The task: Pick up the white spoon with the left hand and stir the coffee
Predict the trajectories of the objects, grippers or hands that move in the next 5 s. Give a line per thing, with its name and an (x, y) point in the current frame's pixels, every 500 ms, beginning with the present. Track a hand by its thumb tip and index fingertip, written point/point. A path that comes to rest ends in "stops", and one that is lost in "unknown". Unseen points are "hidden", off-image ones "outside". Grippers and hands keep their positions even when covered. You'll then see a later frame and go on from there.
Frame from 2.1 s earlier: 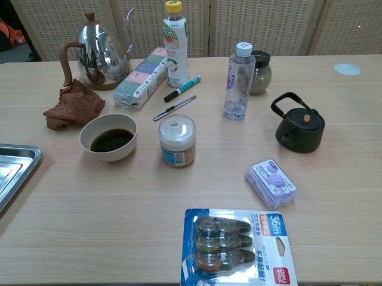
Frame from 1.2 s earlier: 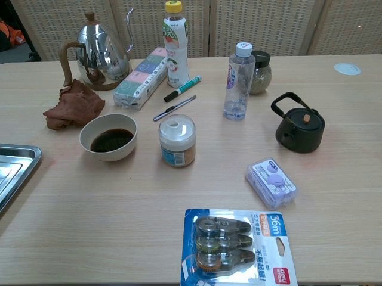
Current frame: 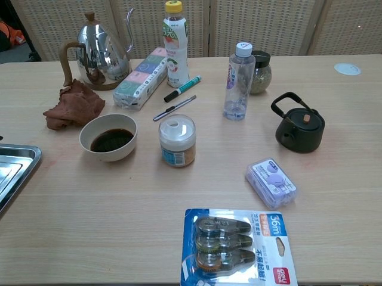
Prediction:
white plastic spoon: hidden hidden hidden hidden hidden hidden hidden hidden hidden (80, 112) (110, 110)
left robot hand: outside outside outside outside outside outside outside outside (15, 129)/(15, 119) (79, 102)/(80, 91) (112, 95)/(111, 86)

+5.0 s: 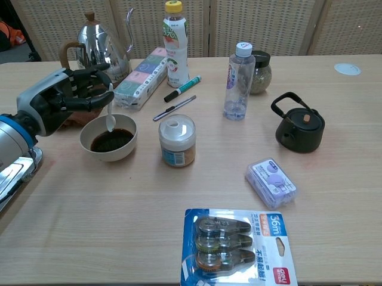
white plastic spoon: (110, 110) (124, 118) (129, 122) (128, 127) (116, 126) (125, 123) (123, 126) (122, 127) (125, 126) (121, 130) (124, 126)
left robot hand: (112, 95)/(111, 86) (128, 102)/(125, 93) (134, 107)/(131, 98) (132, 115)/(130, 106) (119, 114)/(117, 105) (128, 109)/(125, 101) (126, 114)/(124, 105) (125, 114)/(123, 105) (128, 113)/(126, 105) (123, 118)/(121, 109) (129, 114)/(126, 105)

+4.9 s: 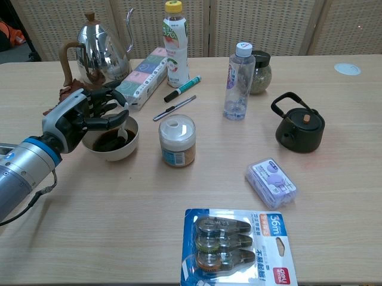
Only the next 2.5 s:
white plastic spoon: (124, 126) (128, 129) (120, 128) (126, 129) (132, 137) (131, 138)
left robot hand: (128, 113)/(125, 104) (132, 118)/(130, 110) (123, 116)/(122, 108) (127, 118)/(132, 105) (114, 129)/(107, 66) (84, 128)/(81, 45)

